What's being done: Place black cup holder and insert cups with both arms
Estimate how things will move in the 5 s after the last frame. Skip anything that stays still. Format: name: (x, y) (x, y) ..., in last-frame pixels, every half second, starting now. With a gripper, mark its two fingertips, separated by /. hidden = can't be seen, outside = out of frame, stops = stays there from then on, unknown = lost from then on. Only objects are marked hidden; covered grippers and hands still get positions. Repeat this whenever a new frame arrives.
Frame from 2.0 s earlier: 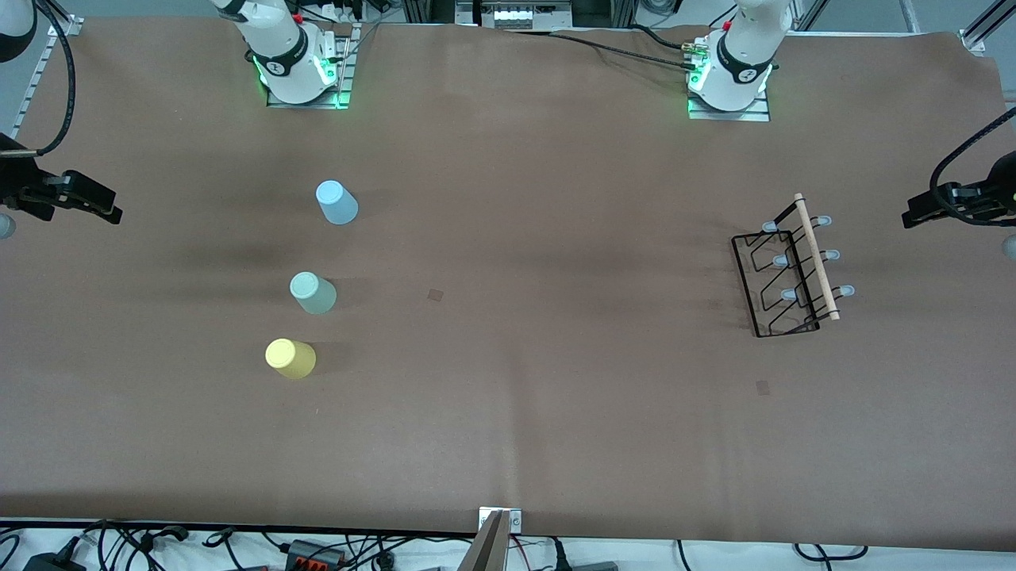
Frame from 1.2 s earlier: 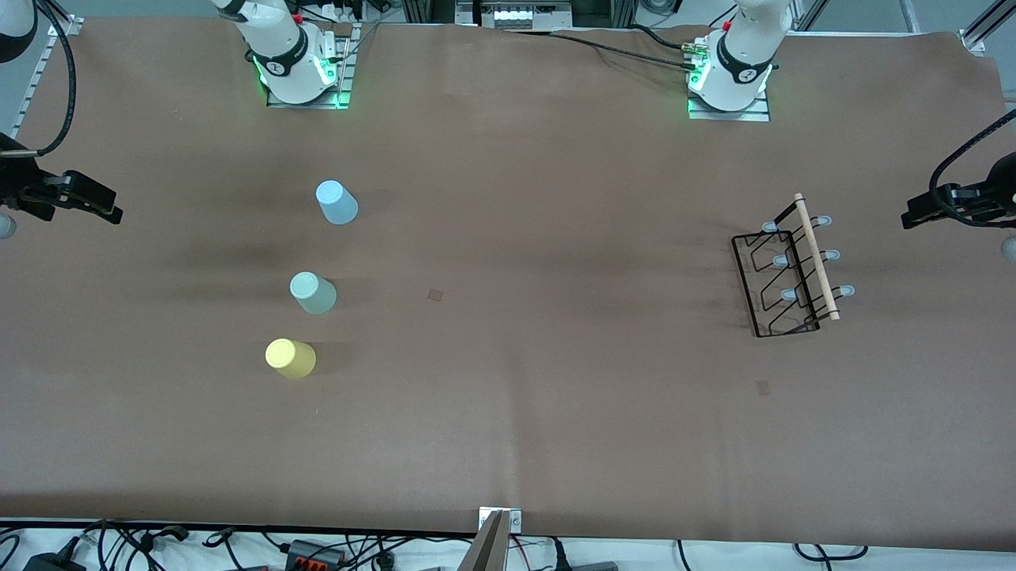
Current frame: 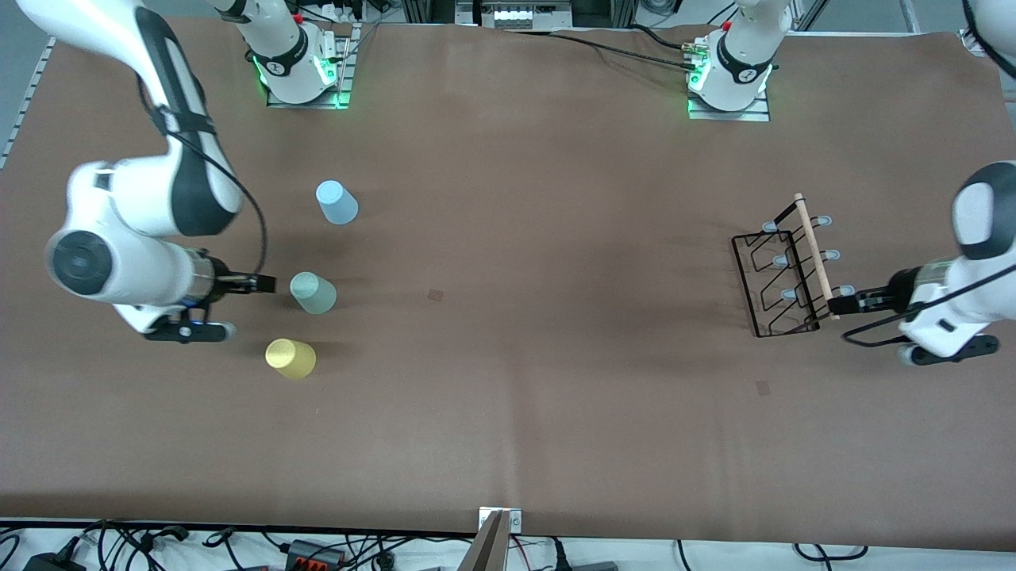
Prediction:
black wire cup holder with wooden handle: (792, 274) (792, 274) (792, 274) (792, 274) (792, 274) (792, 274) (791, 274) (741, 282) (621, 283) (549, 282) (512, 281)
pale green cup: (313, 292) (313, 292) (313, 292) (313, 292) (313, 292) (309, 300) (288, 307) (262, 305) (256, 302) (259, 297) (285, 287)
robot's left gripper: (831, 305)/(879, 297) (808, 304)/(854, 295) (800, 292)/(840, 286) (806, 290)/(838, 286) (816, 286)/(839, 284) (813, 283)/(831, 281) (820, 279)/(828, 278) (766, 286)/(774, 286) (600, 281)/(608, 282) (507, 283)/(515, 283) (514, 287)/(538, 289)
robot's right gripper: (222, 286)/(269, 287) (257, 292)/(302, 294) (280, 285)/(323, 290) (284, 283)/(326, 288) (285, 285)/(326, 291) (290, 291)/(318, 295) (260, 299)/(293, 303) (234, 298)/(268, 302) (226, 294)/(260, 299) (229, 288)/(264, 293) (239, 283)/(273, 287)

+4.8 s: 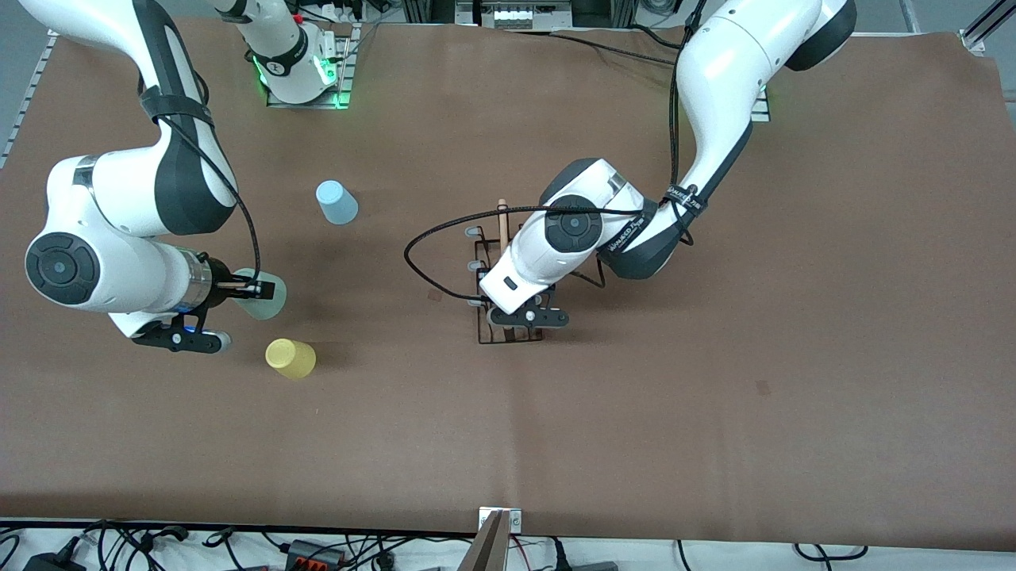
pale green cup: (260, 295) (316, 277) (387, 255) (457, 236) (471, 242) (486, 248) stops
yellow cup: (290, 358) (290, 358) (290, 358) (290, 358) (290, 358) (290, 358) (290, 358) (290, 358) (290, 358) (290, 358) (315, 353)
robot's left gripper: (498, 289)/(508, 290) (580, 297)/(628, 297) (719, 312)/(776, 307) (768, 302)/(827, 300) (824, 248)/(889, 247) (830, 219)/(897, 219) (854, 188)/(919, 189) (868, 173)/(935, 176) (866, 181)/(932, 184) (866, 193)/(931, 196) (866, 204)/(929, 206)
robot's right gripper: (233, 286)/(267, 290) (276, 275)/(310, 276) (368, 240)/(401, 238) (437, 223)/(470, 220) (454, 229)/(486, 226) (459, 238)/(493, 235) (431, 248)/(479, 253) (294, 329)/(336, 349) (243, 349)/(288, 358) (259, 349)/(301, 357) (270, 349)/(301, 355)

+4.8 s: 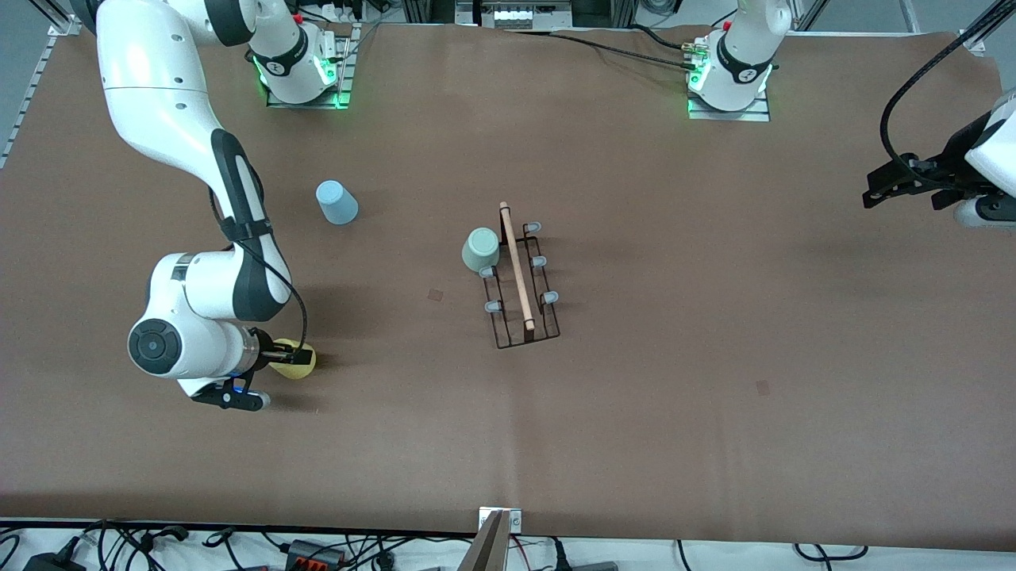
yellow cup: (290, 358) (346, 346) (401, 333) (445, 322) (477, 313) (497, 308) stops
robot's right gripper: (262, 348)/(304, 355) (268, 358)/(298, 362) (349, 338)/(384, 334) (444, 303)/(478, 290) (469, 296)/(501, 283) (473, 302)/(504, 289) (473, 299)/(504, 286) (466, 297)/(510, 279) (388, 314)/(441, 302) (259, 337)/(315, 337) (173, 343)/(230, 350)

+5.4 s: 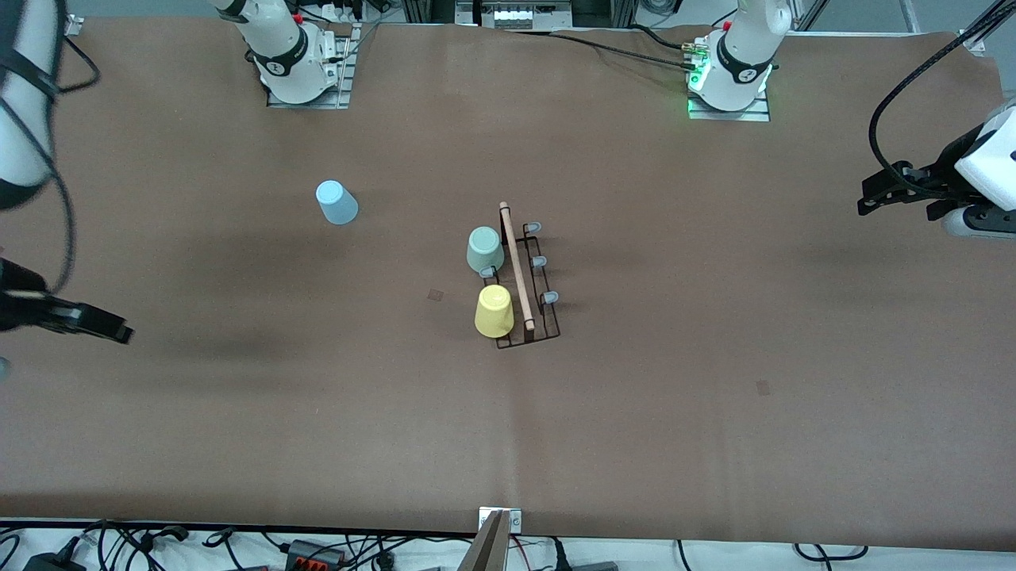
robot's left gripper: (862, 209)/(925, 214) (784, 222)/(842, 234) (590, 264)/(642, 271) (518, 260)/(566, 267) (501, 263)/(537, 267) (505, 266)/(541, 270) (611, 276)/(666, 279) (831, 244)/(896, 248) (860, 199)/(926, 204) (860, 189)/(925, 193) (852, 191)/(918, 196)
robot's right gripper: (72, 327)/(129, 337) (28, 271)/(89, 278) (49, 234)/(110, 239) (61, 211)/(121, 215) stops

